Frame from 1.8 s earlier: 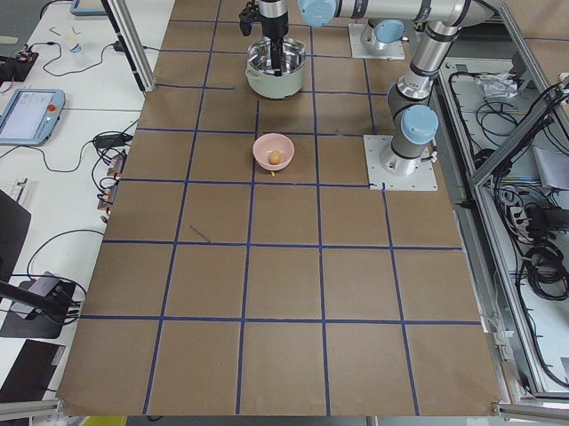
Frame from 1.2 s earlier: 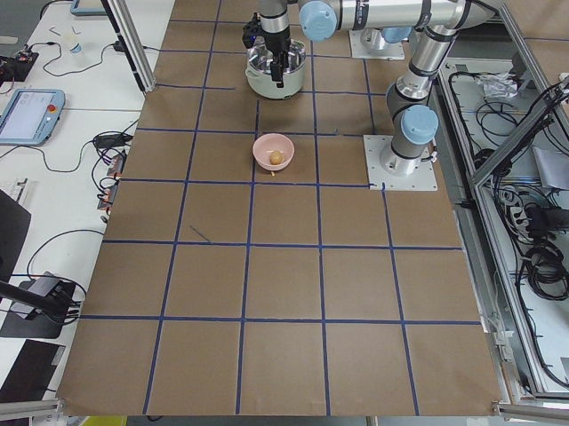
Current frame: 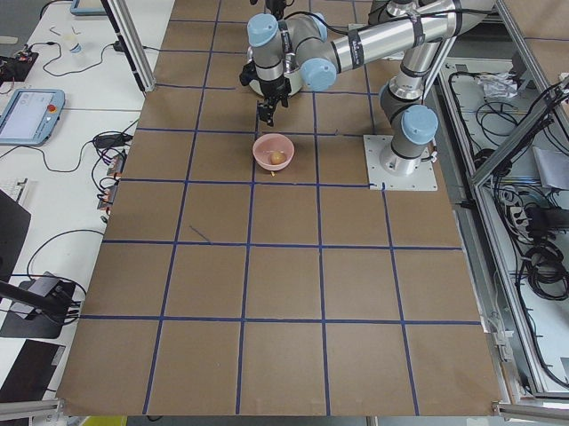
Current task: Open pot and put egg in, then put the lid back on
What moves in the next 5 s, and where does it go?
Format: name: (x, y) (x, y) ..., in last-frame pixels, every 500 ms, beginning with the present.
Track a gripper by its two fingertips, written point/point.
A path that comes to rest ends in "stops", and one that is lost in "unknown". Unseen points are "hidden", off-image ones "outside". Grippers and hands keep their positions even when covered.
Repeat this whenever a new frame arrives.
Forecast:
glass pot lid: (276, 53) (276, 53) (276, 53) (276, 53) (273, 50) (262, 36) (259, 26) (256, 15) (254, 8) stops
robot's left gripper: (271, 133)/(285, 117) (270, 146)/(285, 132) (269, 151)/(287, 139) (267, 150)/(287, 139) (266, 151)/(288, 144) (262, 154)/(284, 148) (261, 154)/(283, 149) (261, 155)/(284, 150) stops
robot's right gripper: (274, 45)/(279, 33) (272, 48)/(277, 36) (274, 50)/(279, 39) (276, 51)/(280, 43) (274, 49)/(276, 42) (263, 34)/(266, 28) (256, 7)/(260, 2) (254, 1)/outside stops

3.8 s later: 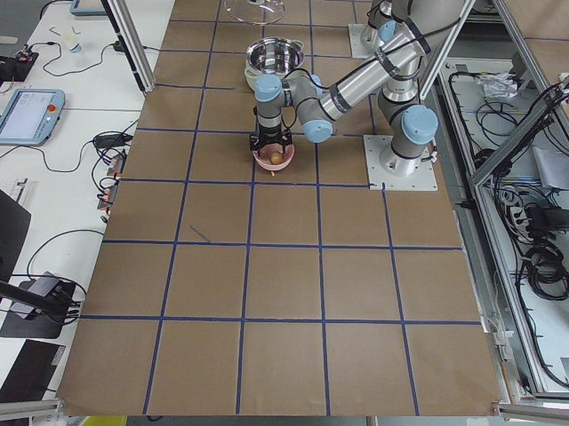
brown egg: (276, 158) (275, 158) (274, 159) (273, 159) (273, 159) (270, 147) (266, 127) (262, 108) (260, 85) (259, 62) (259, 49)
robot's left gripper: (261, 155)/(283, 151) (262, 155)/(284, 152) (264, 156)/(284, 153) (266, 158)/(281, 156) (269, 158)/(279, 157) (266, 157)/(277, 156) (258, 145)/(270, 143) (256, 115)/(266, 111) (258, 82)/(265, 76) (260, 59)/(265, 51) (258, 59)/(263, 51)

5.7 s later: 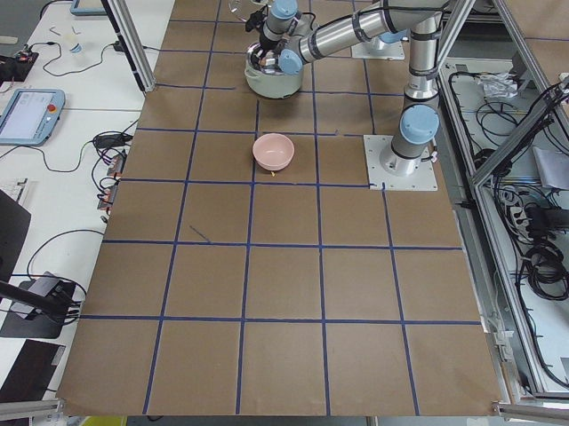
glass pot lid: (258, 8) (259, 11) (261, 14) (264, 21) (272, 42) (274, 50) stops
robot's left gripper: (257, 63)/(263, 56) (255, 61)/(264, 50) (259, 61)/(266, 47) (268, 67)/(273, 51) (271, 69)/(273, 53) (271, 71)/(274, 55) (272, 72)/(275, 56) stops
robot's right gripper: (259, 1)/outside (260, 1)/outside (260, 3)/outside (265, 19)/(267, 12) (273, 42)/(276, 35) (273, 46)/(277, 40) stops

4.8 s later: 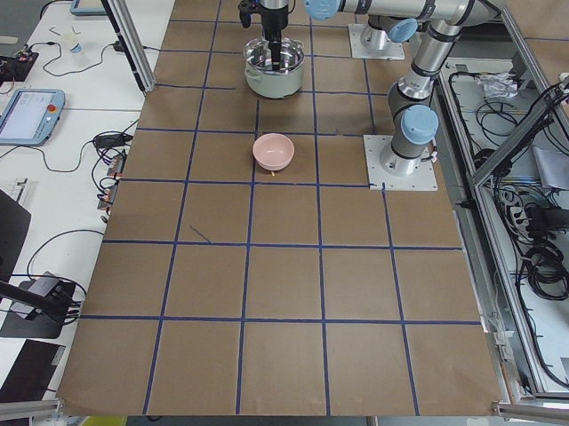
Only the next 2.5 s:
robot's right gripper: (272, 49)/(276, 43) (272, 49)/(276, 43) (272, 49)/(276, 43) (271, 48)/(276, 42) (270, 47)/(275, 39) (256, 28)/(261, 18)

